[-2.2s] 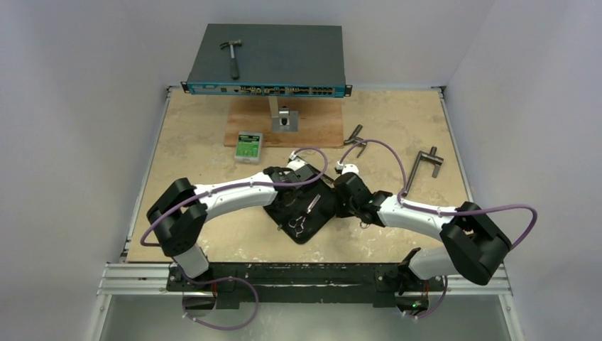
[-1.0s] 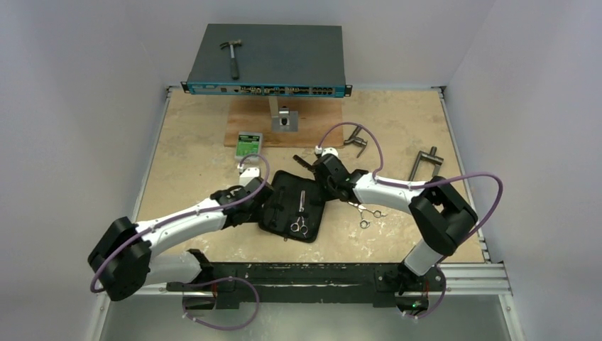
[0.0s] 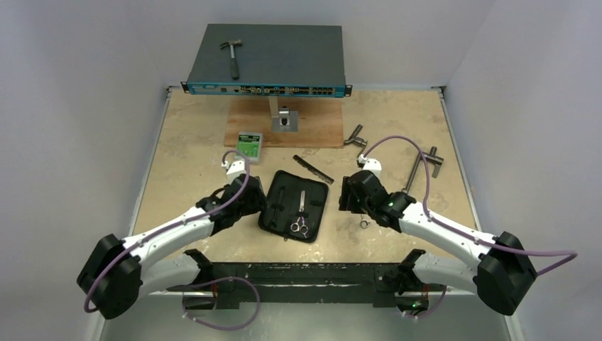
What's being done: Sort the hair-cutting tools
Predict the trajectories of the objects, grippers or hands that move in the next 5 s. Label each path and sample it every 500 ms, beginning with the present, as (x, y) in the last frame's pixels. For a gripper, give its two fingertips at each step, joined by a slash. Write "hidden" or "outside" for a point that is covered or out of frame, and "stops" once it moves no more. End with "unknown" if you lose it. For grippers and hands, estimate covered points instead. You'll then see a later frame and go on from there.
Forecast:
black zip case: (293, 206) (292, 207) (289, 207) (288, 207) (288, 207) (288, 207) (288, 207) (288, 207) (291, 210) (298, 213) (309, 209)
robot's left gripper: (250, 203)/(265, 199) (267, 201)/(269, 200) (252, 208)/(255, 207) (243, 205)/(252, 203) (250, 207)/(258, 205) (253, 209)/(261, 207) (247, 208)/(255, 206) (249, 226)/(256, 224) (253, 228)/(260, 226) (260, 215)/(266, 213) (274, 187)/(282, 185)
robot's right gripper: (341, 201)/(358, 201) (334, 206)/(349, 207) (320, 209)/(333, 209) (344, 186)/(360, 188) (351, 199)/(366, 200) (350, 200)/(357, 200) (333, 179)/(346, 179) (307, 180)/(318, 179) (320, 187)/(322, 187) (335, 209)/(336, 209) (336, 216)/(348, 217)

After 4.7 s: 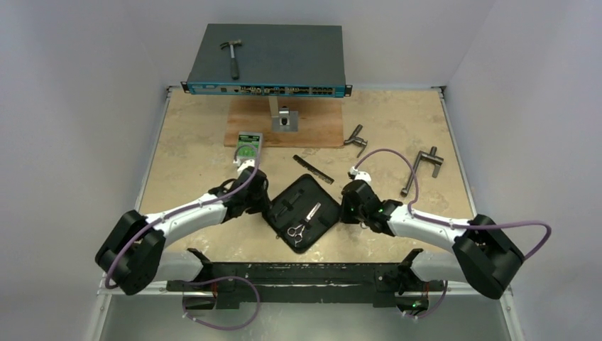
black zip case: (302, 213) (311, 207) (311, 207) (309, 207) (294, 207) (284, 206) stops
silver scissors with wide blades: (304, 224) (309, 219) (309, 219) (306, 218) (289, 217) (277, 216) stops
slim silver scissors: (362, 209) (363, 209) (364, 210) (364, 210) (364, 210) (364, 210) (364, 210) (363, 208) (364, 208) (351, 208) (344, 206)
robot's left gripper: (264, 206)/(271, 204) (266, 179)/(275, 176) (266, 220)/(274, 219) (277, 218)/(285, 217) (262, 208)/(270, 206) (249, 197)/(259, 194) (248, 208)/(258, 205) (253, 210)/(262, 207) stops
robot's right gripper: (338, 214)/(339, 215) (332, 203)/(349, 203) (333, 190)/(345, 189) (330, 207)/(341, 206) (311, 216)/(321, 215) (330, 191)/(343, 191) (342, 206)/(362, 207) (338, 203)/(352, 205) (345, 193)/(365, 198) (340, 197)/(358, 204) (326, 197)/(345, 202)

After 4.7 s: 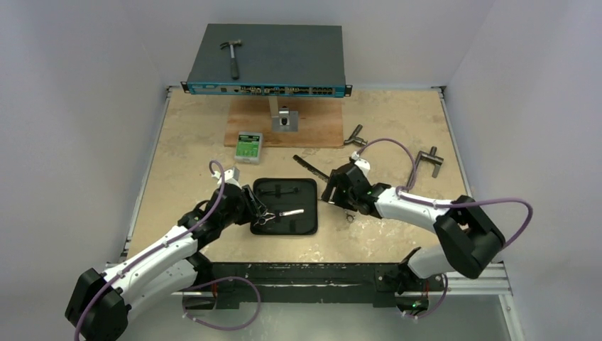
slim silver scissors: (345, 207) (343, 205) (341, 205) (341, 205) (341, 205) (340, 210) (344, 216) stops
robot's right gripper: (323, 196)/(342, 202) (332, 196)/(352, 198) (329, 199)/(351, 193) (326, 205)/(345, 196) (327, 203)/(338, 198) (337, 201)/(339, 200) (338, 205)/(351, 204) (339, 199)/(342, 199) (338, 204)/(351, 203) (338, 213)/(349, 212) (342, 213)/(344, 213)

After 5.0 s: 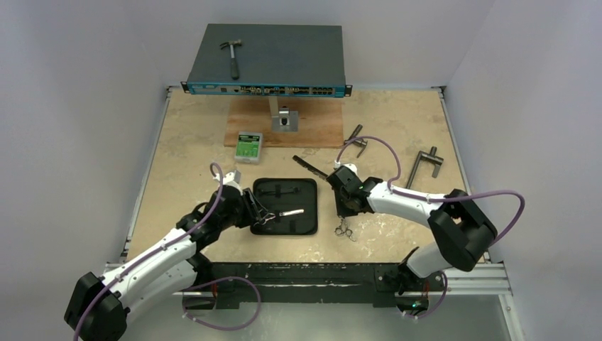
slim silver scissors: (343, 219) (332, 221) (318, 233) (315, 232) (312, 230) (309, 228) (305, 226) (303, 223) hidden hidden hidden
robot's left gripper: (258, 215)/(267, 212) (255, 214)/(264, 211) (265, 204)/(272, 202) (279, 207)/(284, 207) (285, 210)/(289, 210) (289, 209)/(290, 209) (289, 208)/(289, 208) (284, 208)/(284, 208) (281, 206)/(281, 205) stops
robot's right gripper: (342, 213)/(344, 213) (328, 202)/(330, 201) (312, 229)/(313, 227) (304, 227)/(305, 225) (302, 224)/(303, 222) (299, 220)/(301, 218) (297, 221)/(302, 213) (295, 219)/(308, 203) (295, 218)/(307, 202) (294, 219)/(304, 204) (295, 220)/(299, 212)

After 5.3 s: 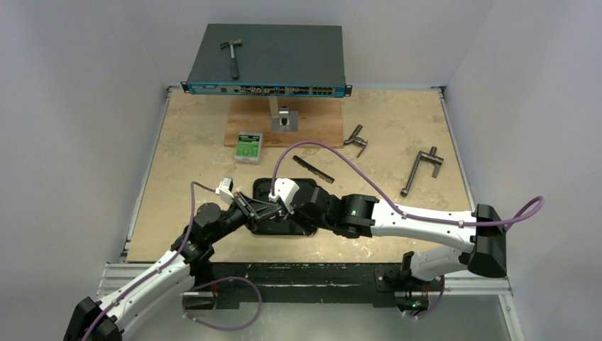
slim silver scissors: (303, 223) (305, 225) (311, 229) hidden hidden hidden (314, 234) (309, 236) (309, 239) (304, 238) (297, 236)
robot's left gripper: (280, 206)/(280, 206) (277, 210)/(279, 203) (245, 213)/(252, 206) (237, 219)/(246, 213) (241, 222)/(251, 216) (244, 222)/(254, 216) (246, 222)/(255, 216) (248, 223)/(257, 217) (249, 222)/(257, 217) stops
robot's right gripper: (295, 219)/(297, 215) (302, 220)/(303, 218) (312, 226)/(313, 224) (324, 225)/(325, 222) (320, 227)/(321, 225) (320, 232)/(321, 230) (316, 233)/(317, 231) (309, 237)/(310, 234) (308, 240)/(309, 237) (301, 238)/(302, 236) (297, 237)/(298, 235)

